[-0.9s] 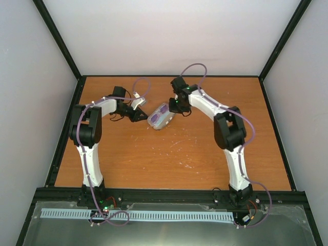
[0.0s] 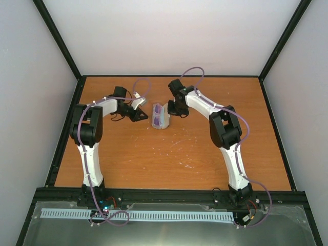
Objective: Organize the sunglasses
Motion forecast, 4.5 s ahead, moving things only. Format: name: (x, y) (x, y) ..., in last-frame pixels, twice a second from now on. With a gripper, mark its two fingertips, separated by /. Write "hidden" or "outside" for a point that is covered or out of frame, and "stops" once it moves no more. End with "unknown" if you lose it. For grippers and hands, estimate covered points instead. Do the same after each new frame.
plaid glasses case: (161, 116) (161, 116) (162, 115) (162, 116) (162, 115) (162, 115) (160, 117) (154, 120) (151, 122) (151, 122)
robot's left gripper: (147, 117)/(148, 118) (151, 115)/(152, 116) (154, 117)/(155, 118) (154, 120)/(155, 121) (157, 120)/(157, 121) (146, 119)/(147, 120) (140, 116)/(141, 116) (140, 117)/(141, 117) (127, 105)/(130, 107) (114, 122)/(119, 125)
robot's right gripper: (173, 115)/(173, 115) (171, 115)/(171, 115) (171, 113)/(171, 113) (165, 111)/(166, 111) (159, 112)/(160, 112) (184, 99)/(184, 99) (163, 112)/(164, 112) (160, 114)/(160, 114) (190, 105)/(195, 106) (201, 119)/(206, 120)

